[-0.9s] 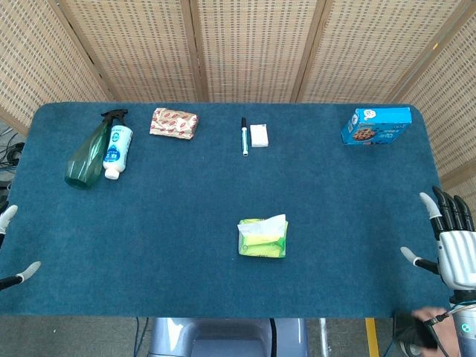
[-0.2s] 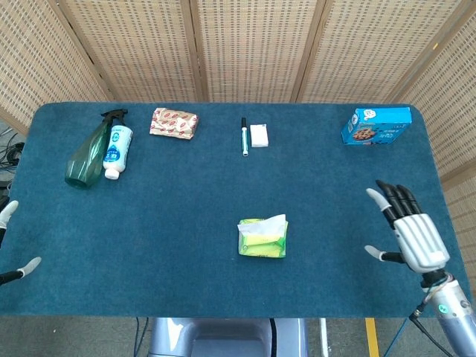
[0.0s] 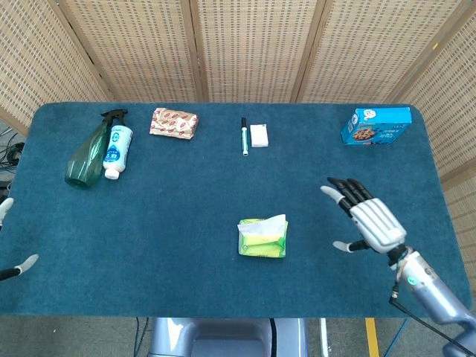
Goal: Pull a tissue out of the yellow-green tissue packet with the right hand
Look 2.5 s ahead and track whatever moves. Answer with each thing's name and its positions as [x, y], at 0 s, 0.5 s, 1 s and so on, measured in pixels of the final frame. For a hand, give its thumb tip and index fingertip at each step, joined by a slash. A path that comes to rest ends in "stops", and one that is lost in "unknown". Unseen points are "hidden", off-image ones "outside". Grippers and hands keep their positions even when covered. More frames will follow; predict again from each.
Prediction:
white tissue: [264, 227] [264, 227] [262, 226] [259, 202] [259, 153] [257, 148]
left robot hand: [37, 256]/[13, 199] [35, 251]/[10, 195] [37, 250]/[12, 193] [37, 250]/[12, 193] [34, 248]/[9, 191] [33, 245]/[7, 188]
right robot hand: [334, 243]/[322, 187] [298, 240]/[283, 209] [280, 232]/[272, 215] [273, 194]/[273, 178] [278, 149]/[284, 135] [271, 149]/[278, 139]

